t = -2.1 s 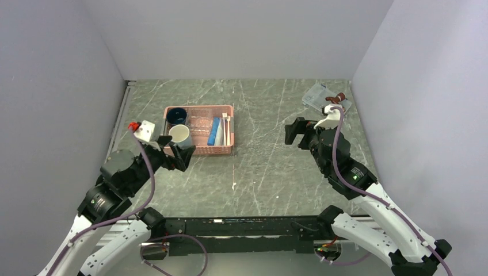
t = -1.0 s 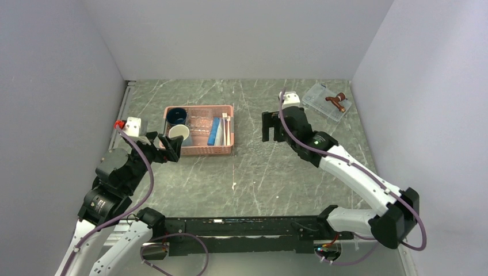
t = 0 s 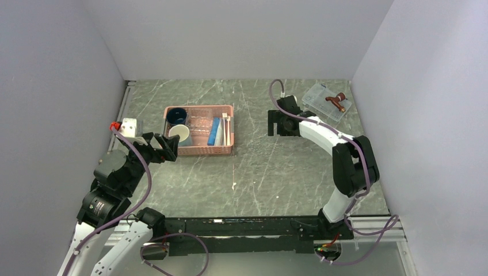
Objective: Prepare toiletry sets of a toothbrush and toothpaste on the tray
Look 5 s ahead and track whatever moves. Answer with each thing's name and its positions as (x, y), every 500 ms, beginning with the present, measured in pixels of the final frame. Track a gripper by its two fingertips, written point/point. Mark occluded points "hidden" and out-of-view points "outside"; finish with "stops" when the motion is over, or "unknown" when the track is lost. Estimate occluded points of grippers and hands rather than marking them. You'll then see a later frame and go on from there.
clear textured oval tray: hidden hidden hidden hidden hidden hidden (270, 161) (268, 169) (267, 174) stops
robot's right gripper: (271, 133)/(291, 133) (273, 139)/(292, 138) (272, 140)/(291, 138) (271, 141)/(290, 139) (268, 144)/(287, 142) (266, 151)/(286, 150) (263, 159)/(283, 159) (256, 170)/(277, 171) (260, 178)/(281, 180) (263, 157)/(284, 159) (257, 155)/(278, 155)

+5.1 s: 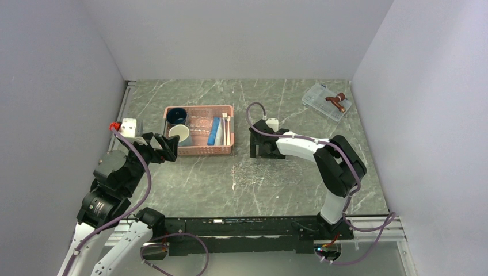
clear textured oval tray: (267, 174) (267, 175) (265, 178) (265, 178) (265, 178) (265, 178) (263, 178) (258, 178) (253, 178) stops
robot's right gripper: (256, 155)/(277, 156) (254, 156)/(274, 156) (250, 162)/(271, 163) (258, 160)/(280, 162) (280, 170)/(302, 175) (284, 182)/(305, 188) (281, 179)/(302, 185) (274, 178)/(294, 181) (267, 179)/(288, 180) (263, 161)/(285, 161) (243, 135)/(264, 135)

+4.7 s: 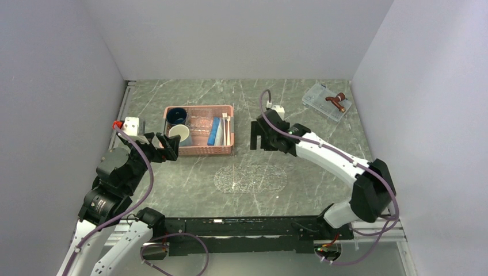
pink plastic basket: (199, 130) (199, 130) (199, 130) (199, 130) (199, 130) (199, 130) (204, 129) (225, 131) (239, 134) (248, 133) (251, 133)
dark blue mug: (177, 117) (177, 117) (177, 117) (177, 117) (177, 117) (177, 117) (182, 117) (203, 118) (217, 121) (226, 120) (228, 120)
light blue mug with white inside: (179, 136) (179, 136) (179, 136) (179, 136) (179, 136) (179, 136) (185, 135) (206, 137) (220, 140) (230, 139) (233, 139)
blue toothpaste tube: (213, 131) (213, 131) (213, 131) (213, 131) (213, 131) (213, 131) (219, 130) (240, 132) (253, 136) (262, 135) (265, 134)
white toothpaste tube: (220, 133) (220, 133) (220, 133) (220, 133) (220, 133) (220, 133) (224, 131) (245, 134) (260, 137) (268, 136) (271, 136)
white toothbrushes: (226, 129) (226, 129) (226, 129) (226, 129) (226, 129) (226, 129) (231, 128) (251, 131) (266, 134) (275, 133) (278, 132)
clear plastic holder: (199, 124) (199, 124) (199, 124) (199, 124) (199, 124) (199, 124) (205, 124) (226, 125) (240, 128) (249, 127) (252, 127)
robot's right gripper: (254, 145)/(276, 145) (234, 129)/(254, 129) (225, 124)/(240, 124) (228, 127)/(237, 126) (231, 126)/(236, 125) (232, 125)/(234, 125) (237, 124)/(239, 124) (258, 126)/(260, 126) (275, 131)/(277, 131) (282, 129)/(284, 129) (284, 127)/(290, 128)

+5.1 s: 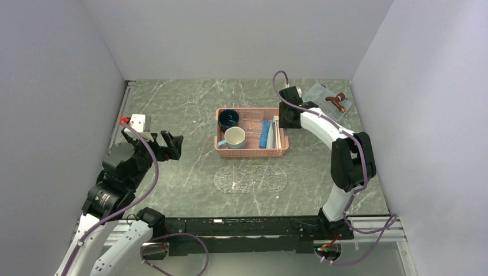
clear plastic holder: (252, 127) (252, 127) (252, 127) (252, 127) (252, 127) (252, 127) (252, 126) (252, 124) (255, 120) (265, 120) (267, 136)
robot's right gripper: (284, 126)/(292, 126) (276, 115)/(286, 116) (249, 112)/(261, 113) (246, 119)/(258, 121) (246, 122)/(256, 124) (248, 122)/(254, 122) (251, 124)/(252, 124) (252, 121)/(253, 121) (256, 113)/(257, 114) (268, 114)/(269, 114) (272, 132)/(272, 132)

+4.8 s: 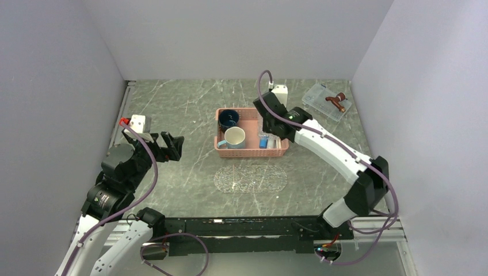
clear plastic holder: (268, 128) (265, 146) (256, 166) (251, 177) stops
robot's right gripper: (271, 125)/(272, 125) (268, 147)/(269, 147) (255, 169)/(256, 169) (253, 173)/(253, 173) (252, 175)/(252, 175) (250, 174)/(250, 174) (252, 175)/(252, 175) (251, 175)/(253, 175) (251, 175)/(256, 175) (247, 169)/(254, 169) (242, 146)/(250, 146)

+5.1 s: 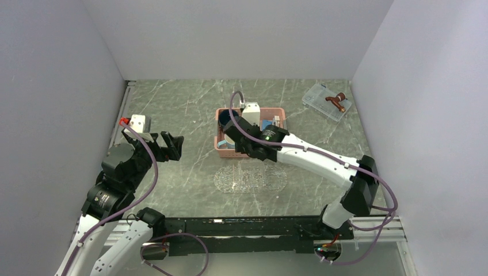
dark blue mug: (228, 120) (228, 120) (228, 120) (228, 120) (228, 120) (228, 120) (228, 120) (232, 116) (247, 123) (262, 129) (276, 139)
robot's right gripper: (240, 143)/(248, 143) (237, 134)/(245, 133) (234, 126)/(244, 125) (235, 119)/(244, 118) (234, 119)/(243, 118) (237, 117)/(240, 117) (239, 117)/(239, 117) (242, 109)/(242, 109) (248, 99)/(249, 99) (271, 107)/(271, 107) (290, 136)/(290, 135)

